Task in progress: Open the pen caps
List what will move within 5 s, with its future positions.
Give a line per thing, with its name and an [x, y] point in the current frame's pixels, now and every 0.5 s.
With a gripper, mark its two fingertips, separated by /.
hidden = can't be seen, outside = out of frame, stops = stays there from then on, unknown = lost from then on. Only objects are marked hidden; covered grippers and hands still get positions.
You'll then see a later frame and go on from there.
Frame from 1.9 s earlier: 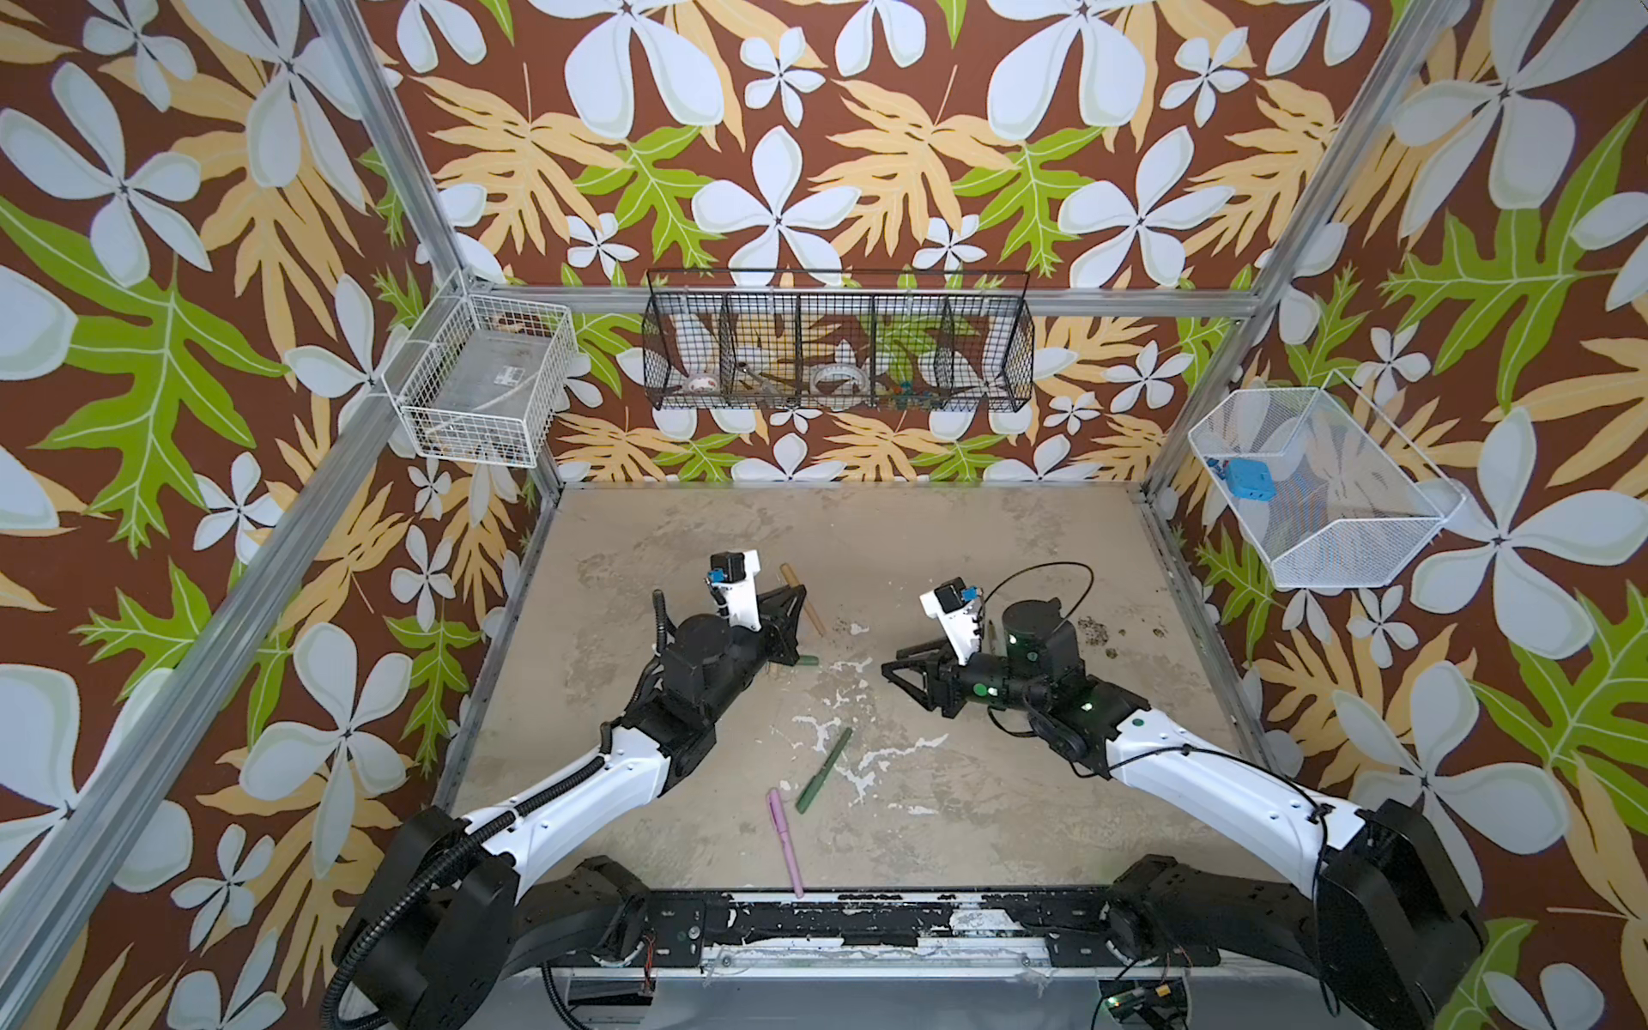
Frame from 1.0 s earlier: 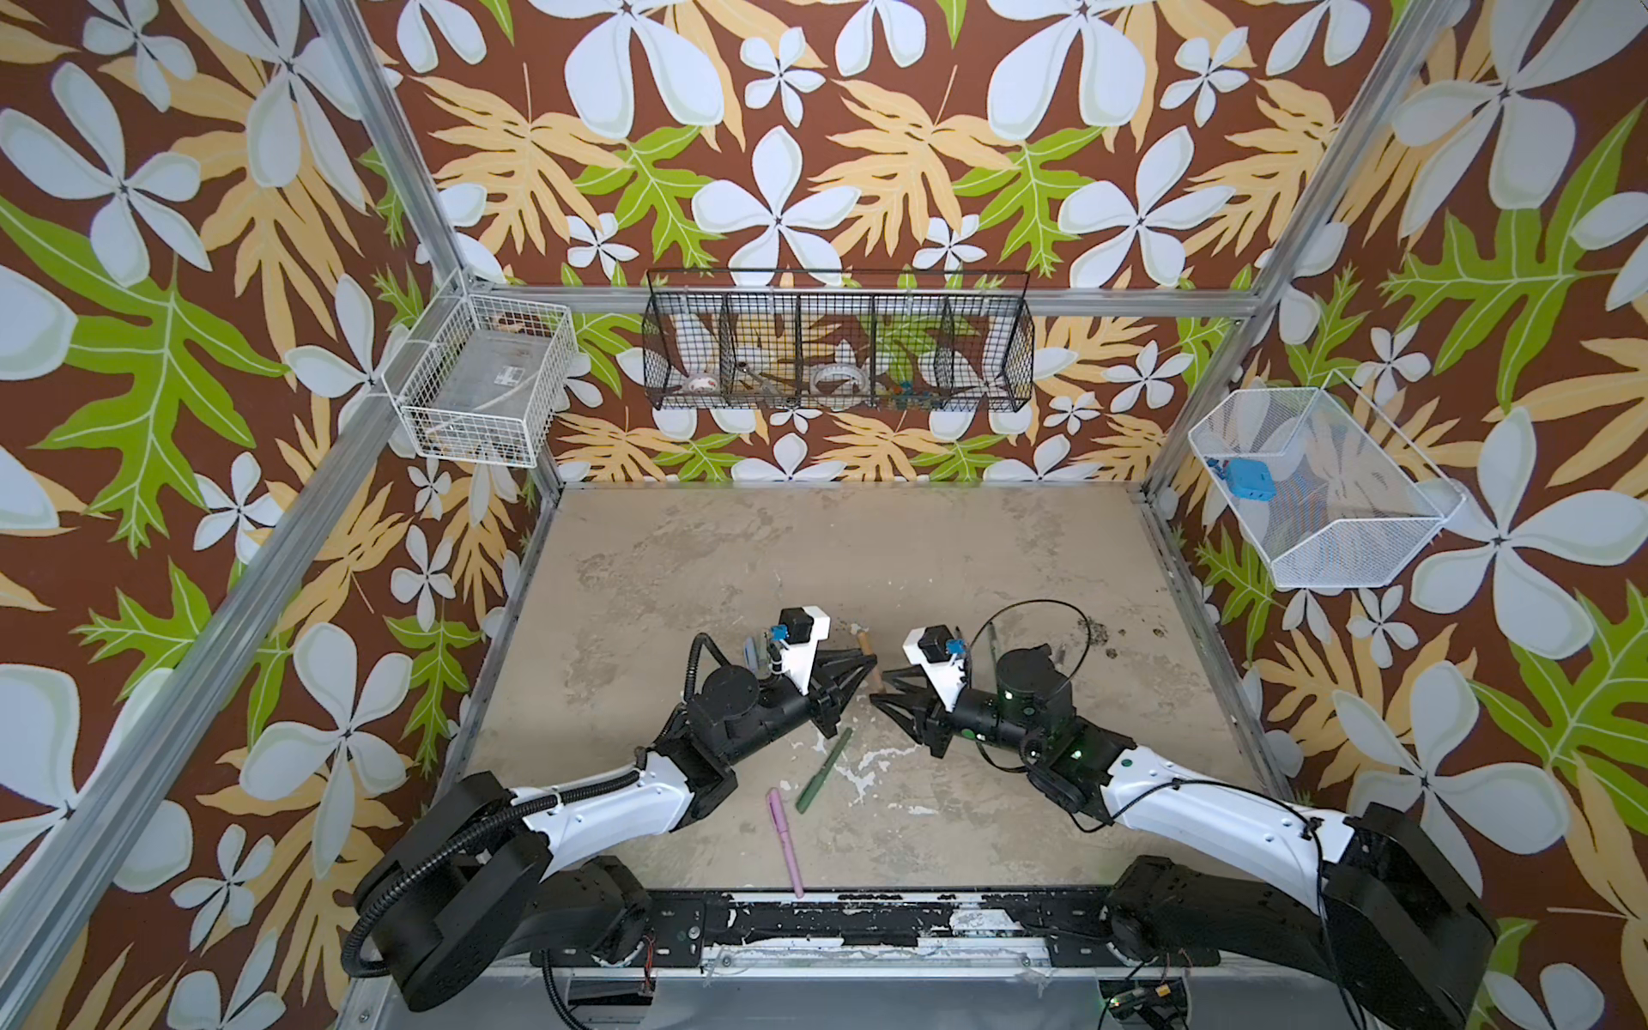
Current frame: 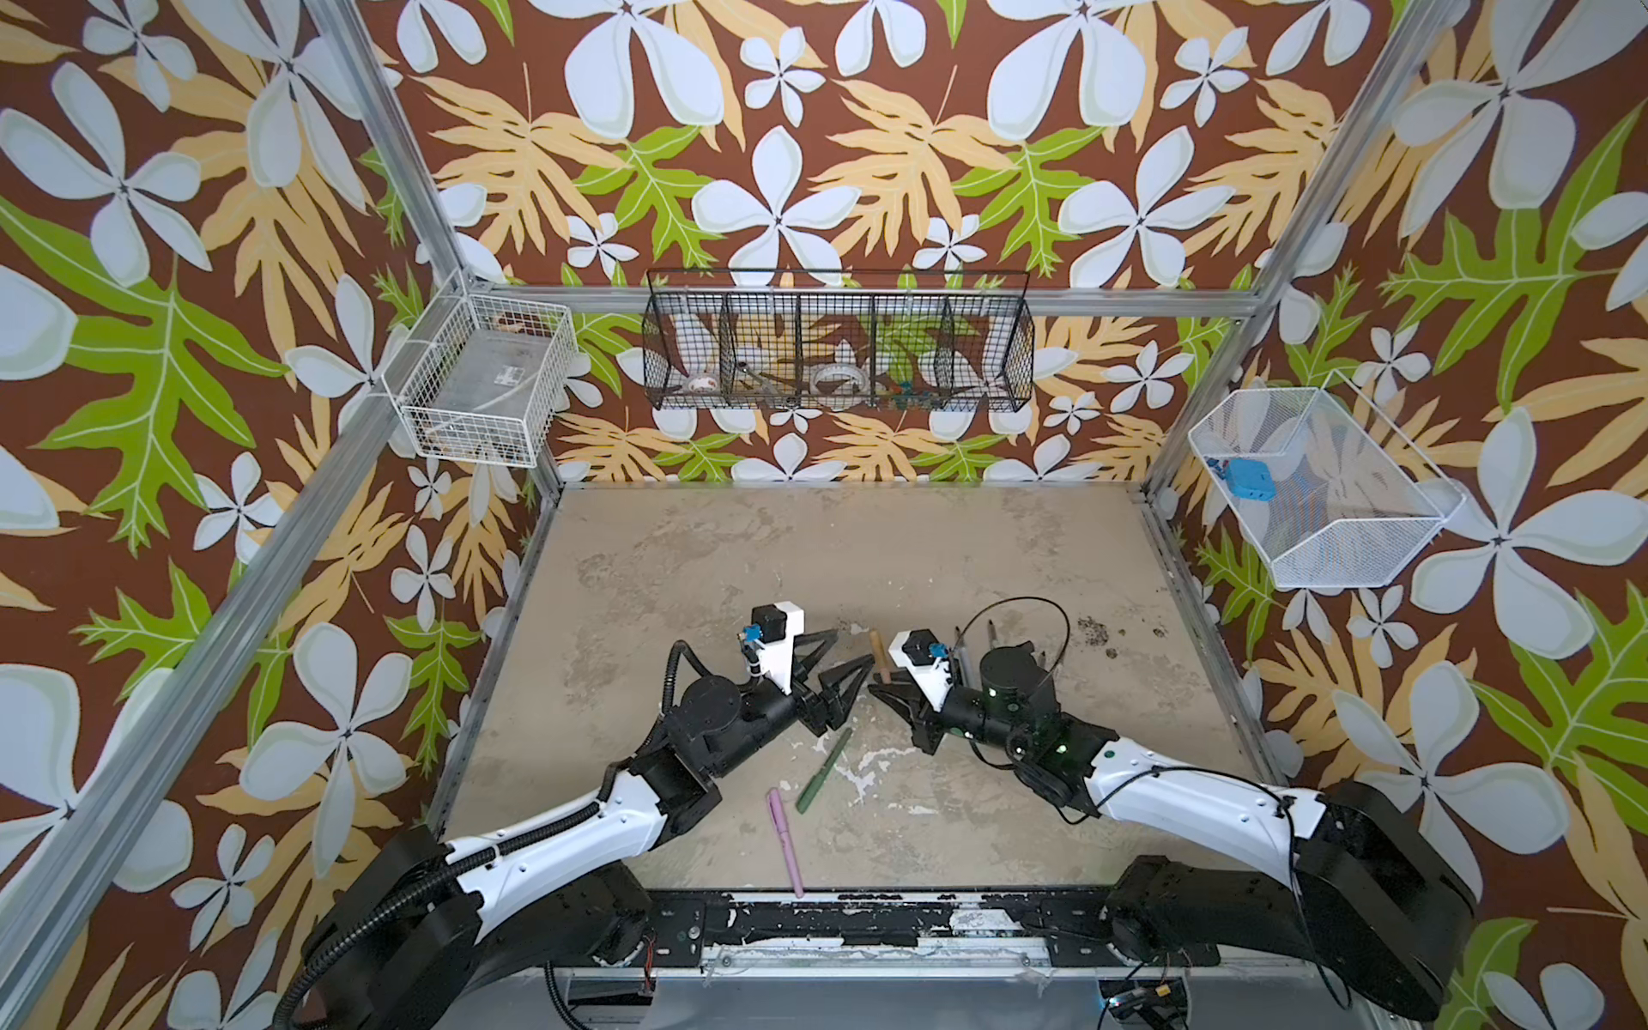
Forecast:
brown pen: [881, 669] [874, 679] [868, 688] [847, 698] [845, 698] [836, 698] stops
brown pen cap: [878, 649] [868, 659] [857, 669] hidden hidden hidden [821, 688] stops
robot's left gripper: [837, 635]/[872, 659] [835, 634]/[866, 651] [844, 639]/[870, 656] [852, 646]/[858, 650] [844, 645]/[850, 649] [829, 645]/[835, 648] [823, 646]/[830, 649] stops
robot's right gripper: [870, 687]/[872, 684] [862, 685]/[864, 682] [851, 696]/[854, 692] [836, 707]/[838, 703] [830, 705]/[832, 701] stops

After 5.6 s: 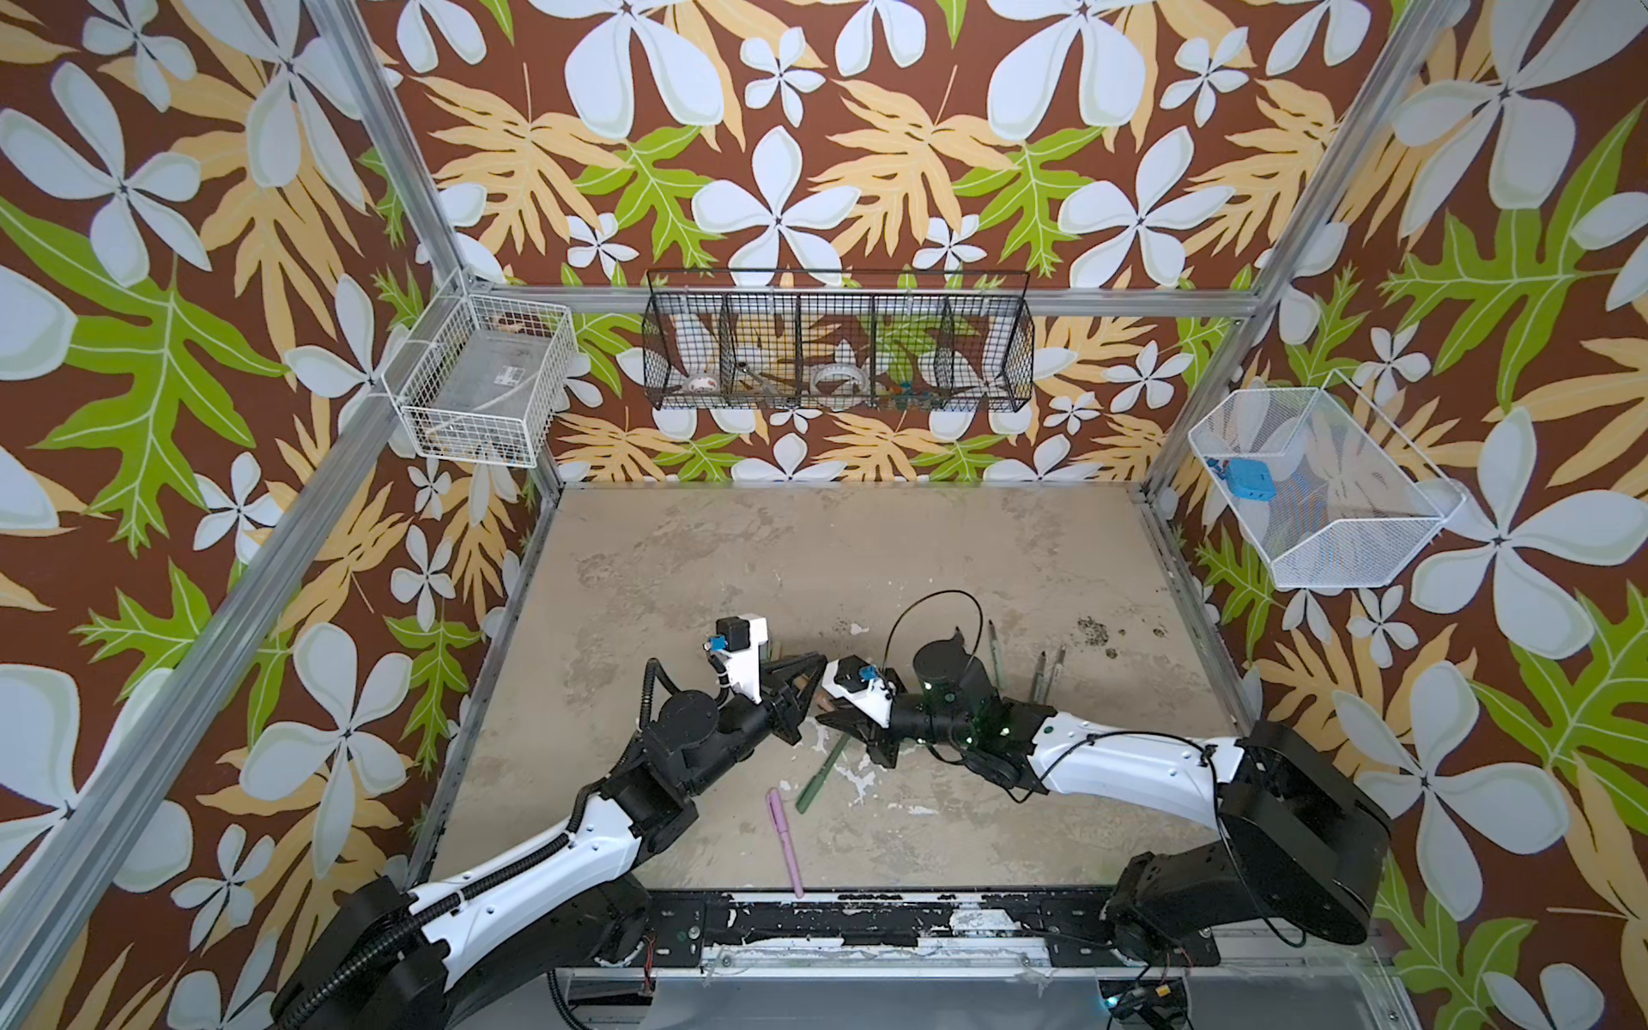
brown pen: [834, 708] [831, 707] [831, 708] [843, 715] [857, 719] [862, 715] [868, 711] [869, 710] [865, 704] stops
brown pen cap: [819, 695] [816, 694] [816, 695] [826, 701] [840, 703] [849, 697] [857, 690] [859, 689] [853, 684] [841, 682] [838, 685]
robot's left gripper: [817, 654]/[822, 656] [810, 653]/[815, 654] [811, 659]/[817, 661] [811, 635]/[829, 642] [806, 631]/[835, 644] [834, 647]/[851, 656] [835, 649]/[851, 655] [846, 656]/[855, 659] [850, 656]/[855, 658] [826, 648]/[832, 650] [823, 653]/[828, 654]
robot's right gripper: [823, 718]/[825, 713] [820, 710]/[822, 706] [818, 730]/[819, 726] [834, 744]/[835, 741] [858, 728]/[860, 725] [857, 725]/[858, 722] [857, 722]/[858, 719] [858, 720]/[859, 717] [855, 716]/[857, 712] [843, 707]/[845, 704] [841, 718]/[842, 714]

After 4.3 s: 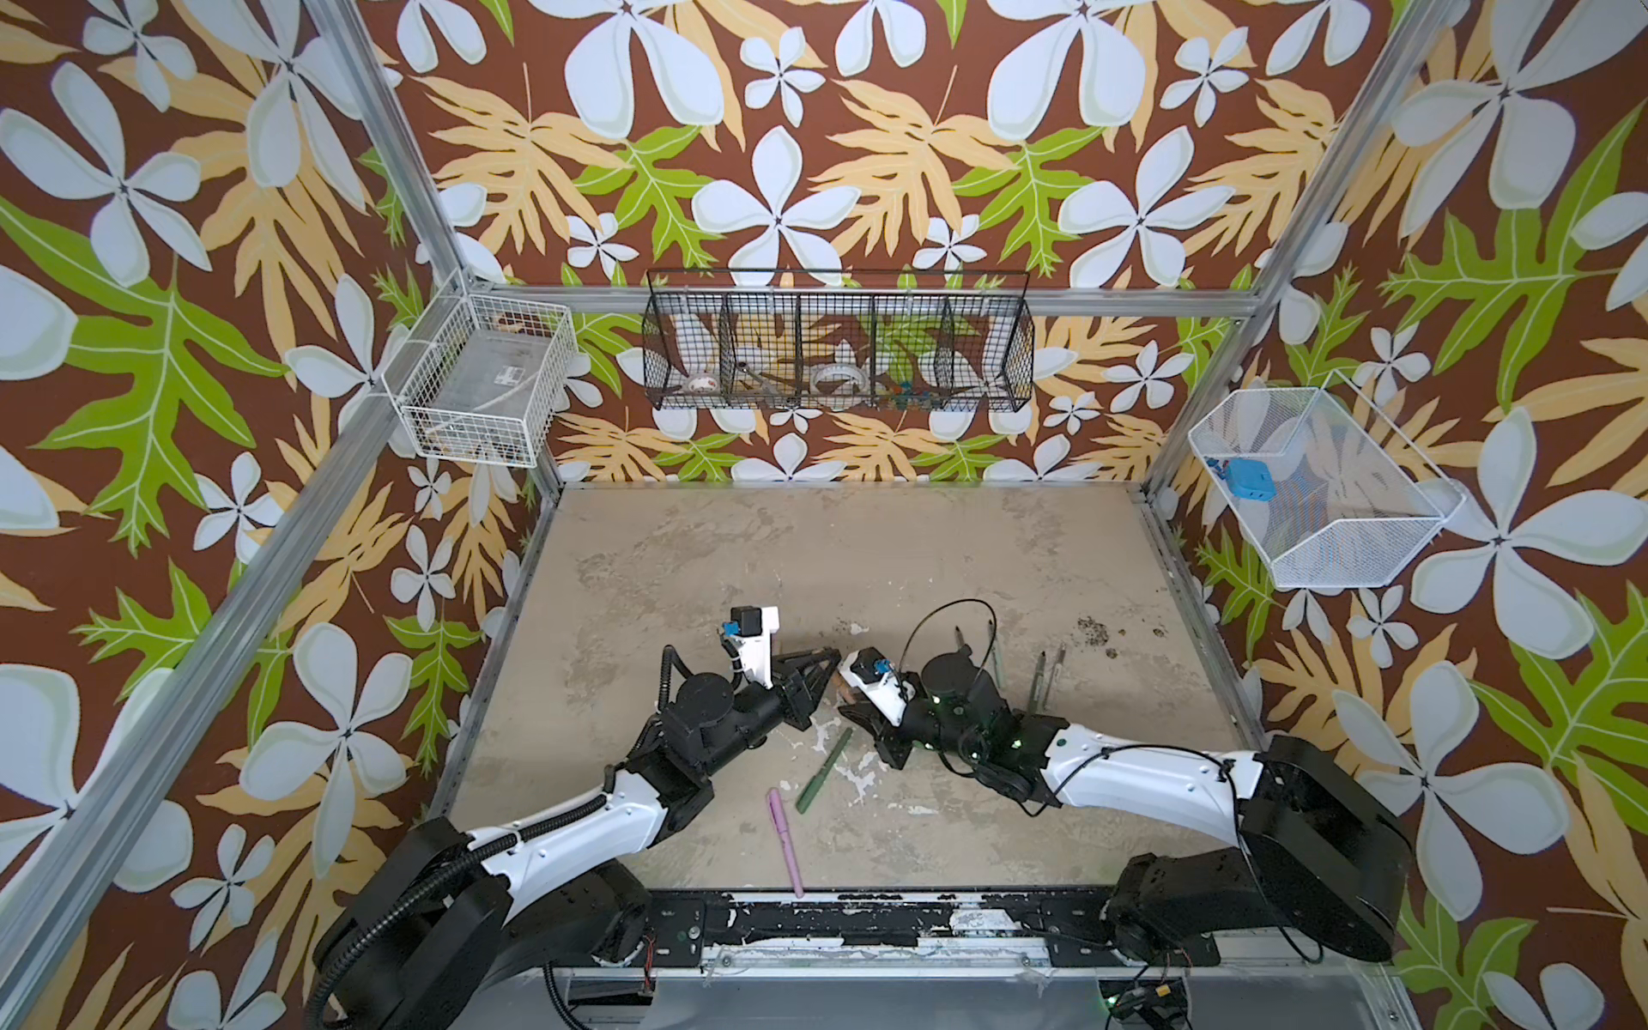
brown pen: [857, 698] [857, 702] [851, 701] [854, 700] [846, 697] [832, 688] [827, 685] [845, 695] [856, 694] [868, 691] [879, 687]
brown pen cap: [842, 680] [840, 684] [833, 685] [834, 685] [826, 682] [809, 675] [803, 672] [821, 680] [837, 676] [852, 673] [866, 669]
robot's left gripper: [830, 650]/[835, 651] [825, 651]/[830, 652] [818, 651]/[823, 653] [812, 651]/[817, 653] [802, 653]/[807, 654] [790, 648]/[795, 648] [781, 645]/[785, 644] [802, 644]/[806, 644] [824, 644]/[829, 646] [853, 652]/[858, 655] [871, 661]/[876, 664]
robot's right gripper: [843, 711]/[845, 708] [843, 715]/[844, 711] [840, 709]/[842, 705] [843, 709]/[845, 705] [834, 712]/[836, 708] [836, 702]/[838, 698] [831, 699]/[833, 696] [838, 708]/[840, 704] [850, 738]/[860, 715] [867, 730]/[883, 698] [873, 711]/[882, 696]

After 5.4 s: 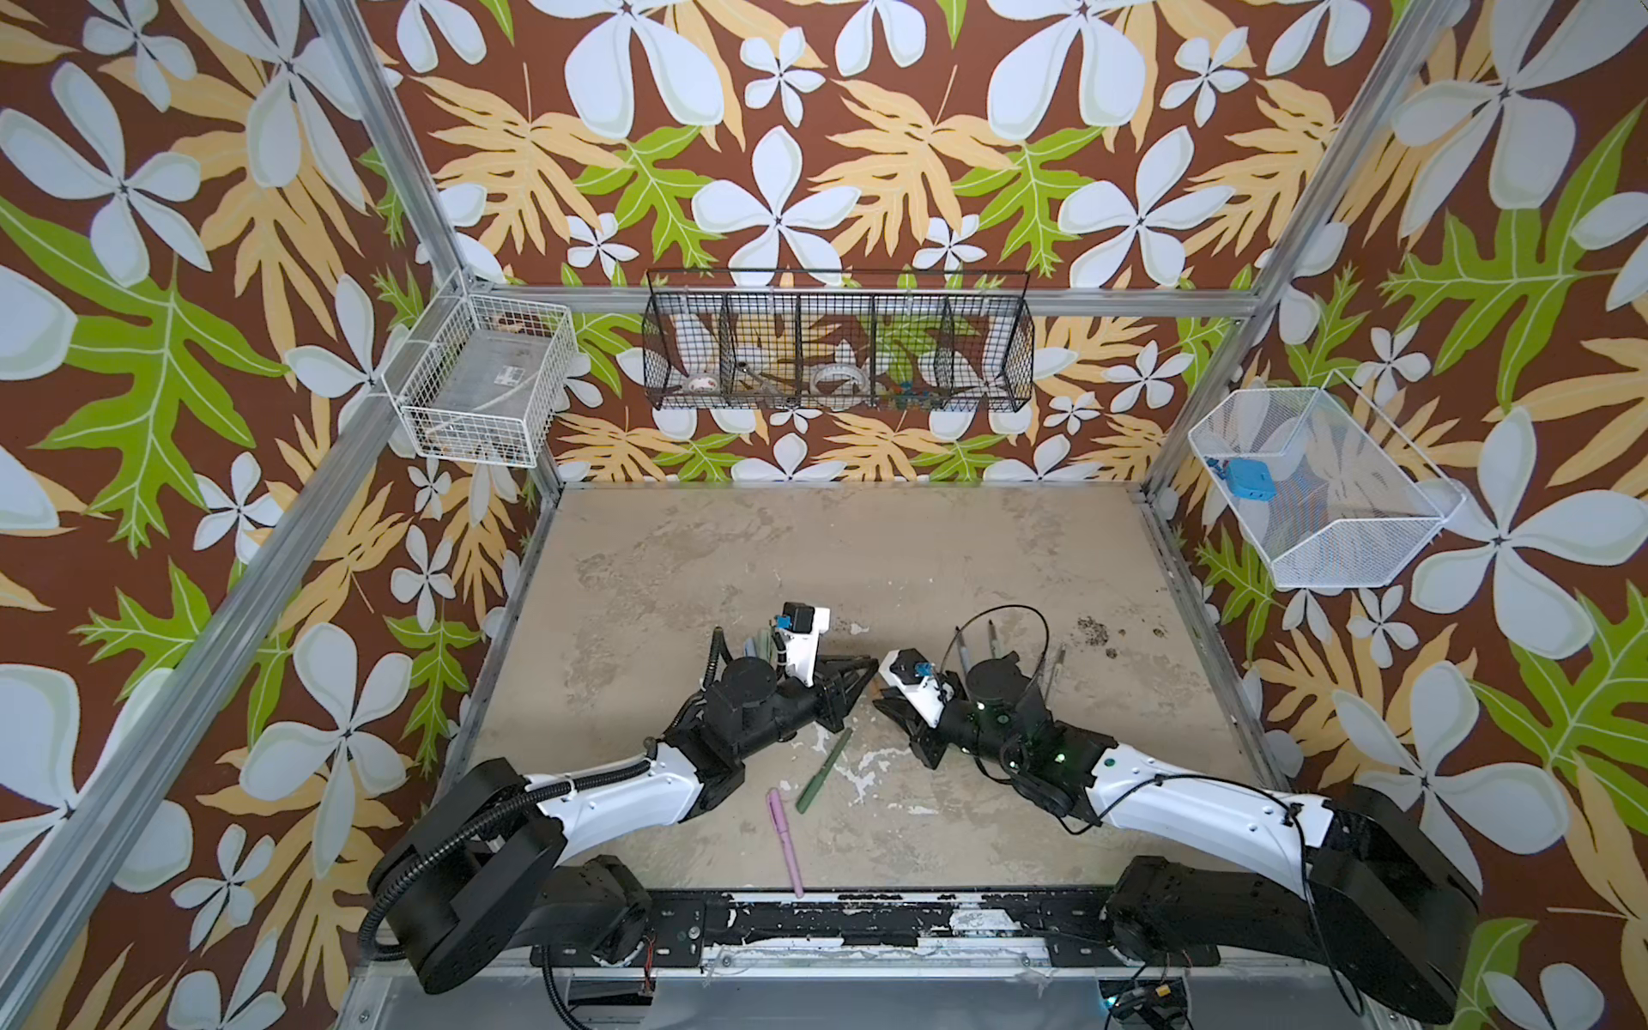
brown pen: [883, 685] [875, 679] [866, 669] [859, 661] [855, 656] [847, 649] [871, 654] [895, 659] [908, 663] [903, 662] [885, 651]
brown pen cap: [870, 667] [864, 662] [856, 654] [849, 645] [844, 641] [837, 633] [862, 639] [886, 645] [900, 650] [895, 648] [874, 628]
robot's left gripper: [872, 663]/[877, 665] [864, 660]/[869, 662] [849, 643]/[855, 645] [837, 635]/[843, 635] [833, 628]/[839, 629] [831, 623]/[836, 624] [846, 633]/[850, 634] [876, 636]/[881, 639] [906, 652]/[911, 656] [895, 645]/[901, 648] [867, 605]/[872, 605]
robot's right gripper: [875, 704]/[879, 697] [870, 699]/[872, 697] [861, 684]/[862, 682] [855, 677]/[857, 675] [852, 677]/[853, 675] [851, 671]/[852, 669] [861, 678]/[862, 676] [879, 714]/[895, 688] [901, 694]/[910, 682] [895, 684]/[897, 681] [878, 657]/[880, 655]

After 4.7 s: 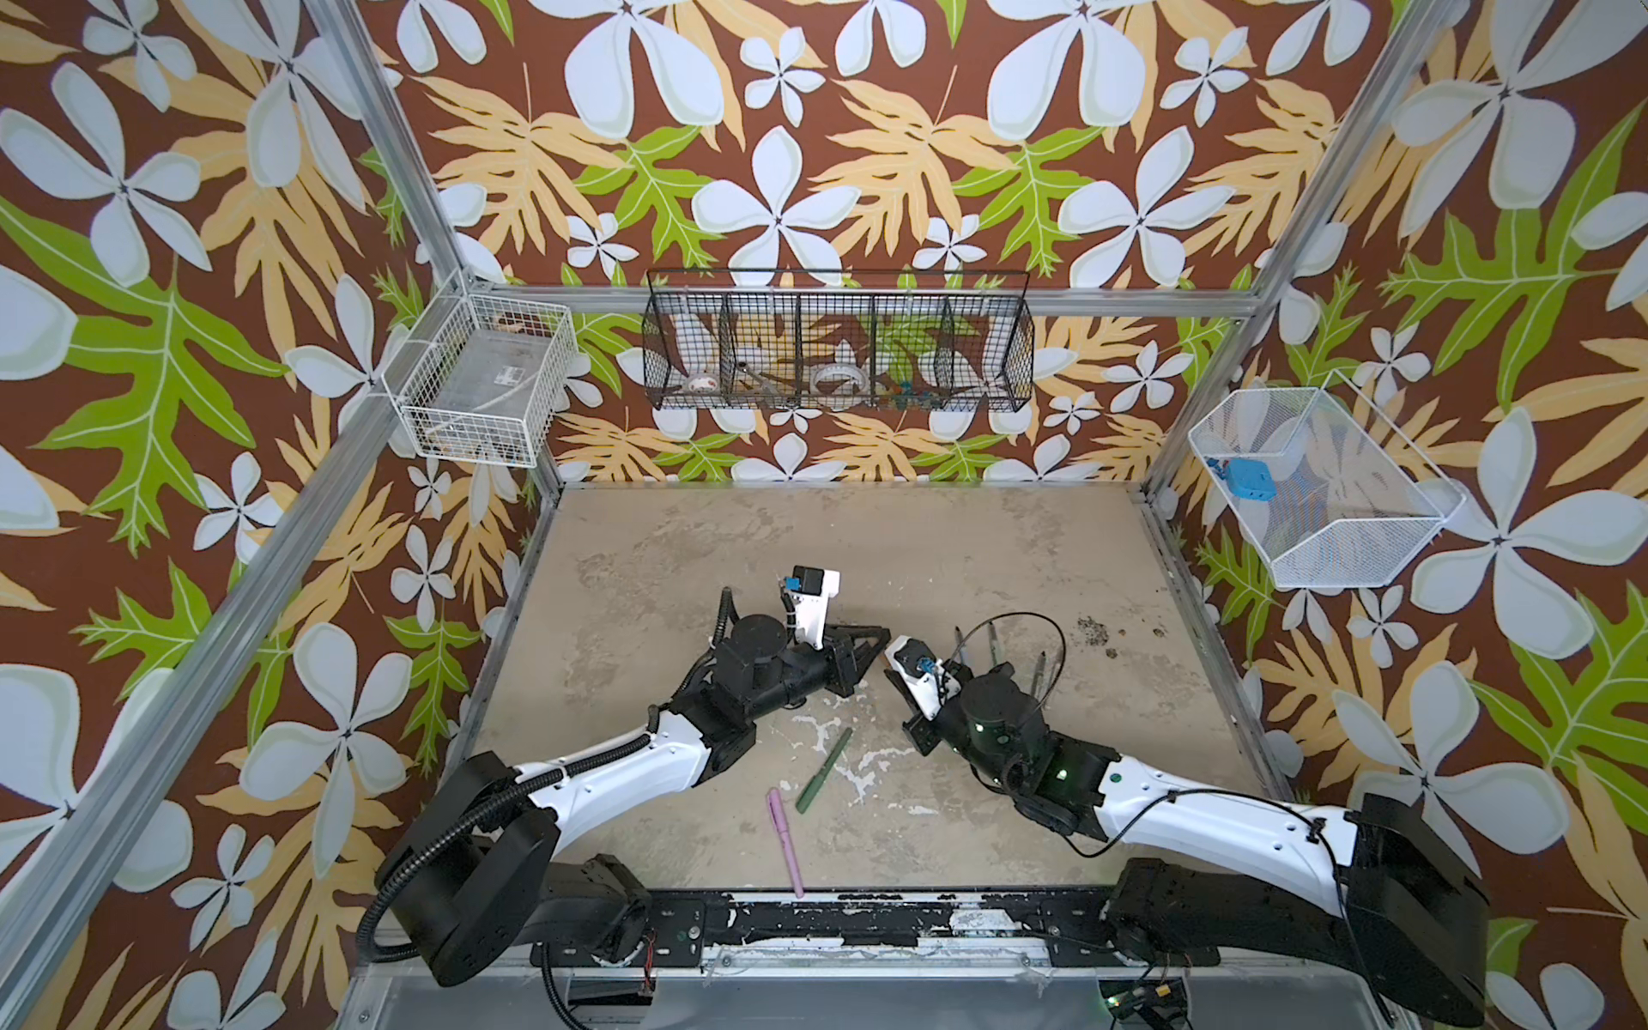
brown pen: [894, 657] [879, 646] [885, 672] [899, 679] [925, 664] [1004, 644] [1030, 646] [1024, 652] stops
brown pen cap: [886, 639] [865, 620] [830, 563] [800, 559] [770, 595] hidden hidden hidden hidden hidden hidden
robot's left gripper: [882, 629]/[887, 631] [862, 601]/[867, 602] [843, 585]/[848, 585] [801, 515]/[806, 515] [767, 582]/[774, 579] [716, 631]/[723, 627] [712, 649]/[719, 646] [715, 660]/[722, 657] [718, 660]/[725, 657] [713, 666]/[733, 659] [723, 651]/[752, 644]
robot's right gripper: [889, 673]/[892, 671] [868, 657]/[870, 655] [868, 649]/[870, 647] [897, 697]/[899, 695] [927, 668]/[929, 666] [997, 650]/[999, 650] [1027, 652]/[1029, 652] [1016, 655]/[1018, 656] [1014, 661]/[1016, 662] [1009, 655]/[1023, 658] [1003, 641]/[1020, 641]

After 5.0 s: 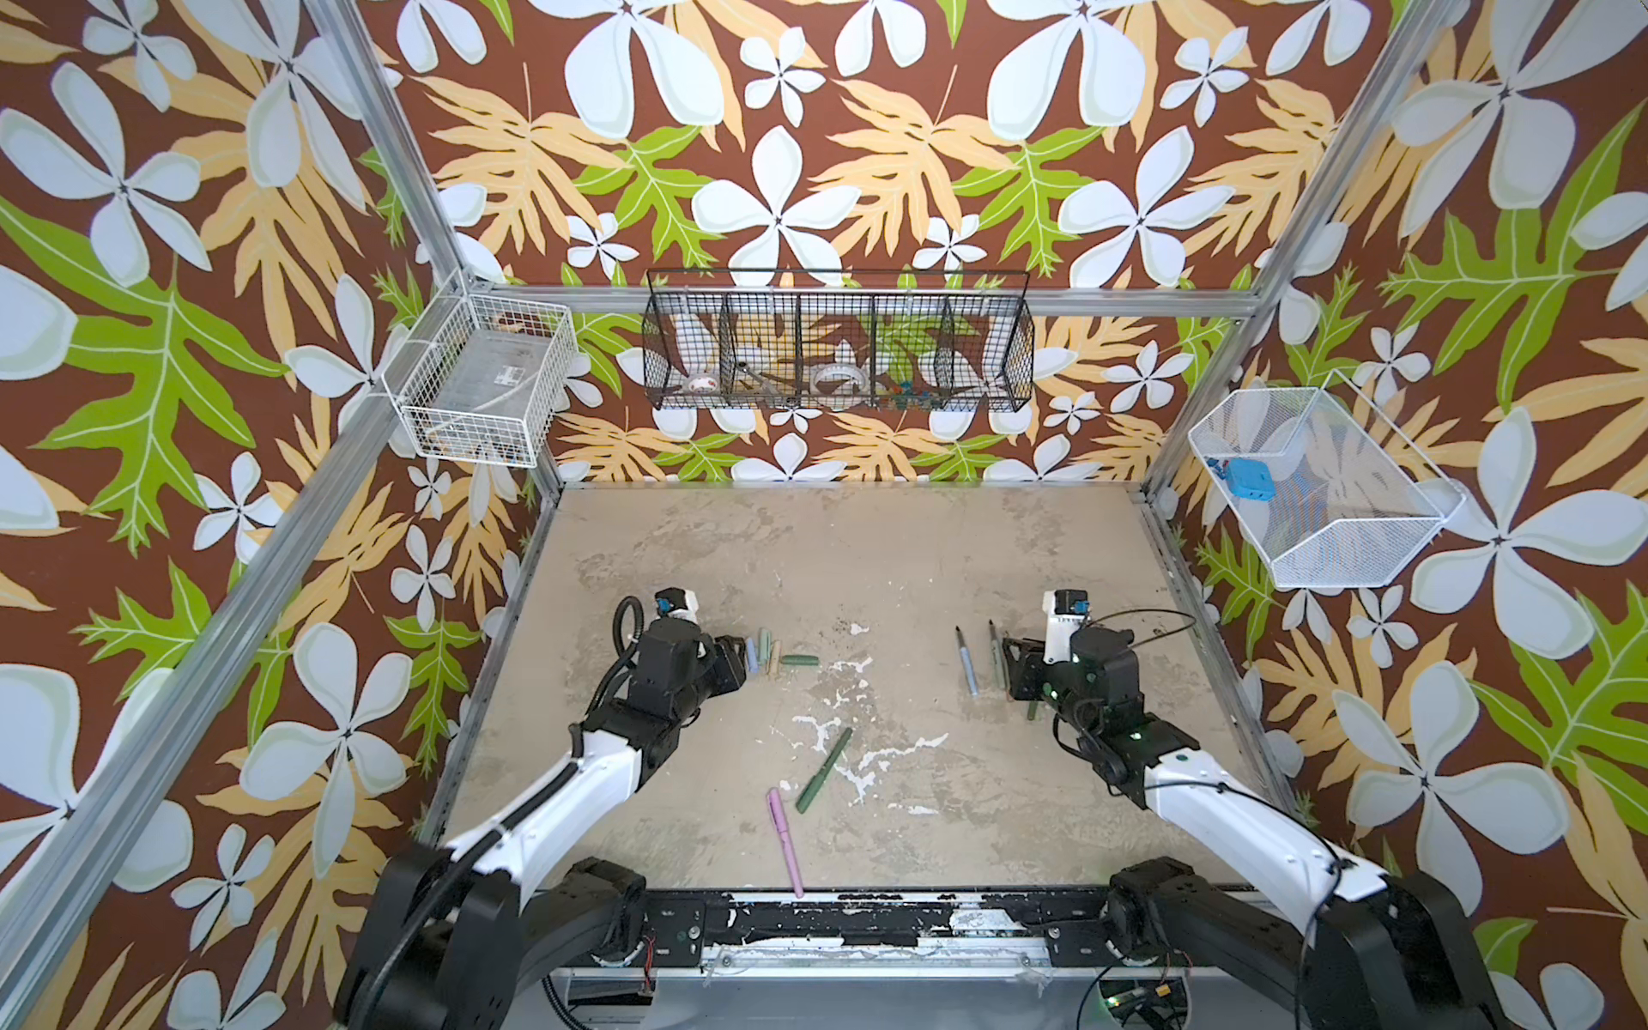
green pen: [824, 770] [824, 770] [824, 770] [824, 770] [824, 770] [843, 688] [877, 620] [893, 606] [895, 614] [890, 624] [881, 603]
robot's left gripper: [718, 652]/[746, 645] [811, 704]/[845, 714] [813, 735]/[841, 746] [824, 745]/[843, 754] [835, 747]/[842, 751] [856, 667]/[862, 669] [887, 576]/[892, 579] [906, 580]/[911, 584] [863, 560]/[899, 585] [807, 534]/[849, 540] [844, 602]/[873, 618]
robot's right gripper: [1005, 642]/[1022, 643] [959, 647]/[976, 644] [932, 674]/[946, 671] [931, 677]/[944, 673] [931, 676]/[945, 673] [922, 680]/[936, 674] [919, 649]/[930, 630] [876, 634]/[881, 617] [883, 610]/[885, 606] [879, 609]/[881, 605] [875, 579]/[875, 578]

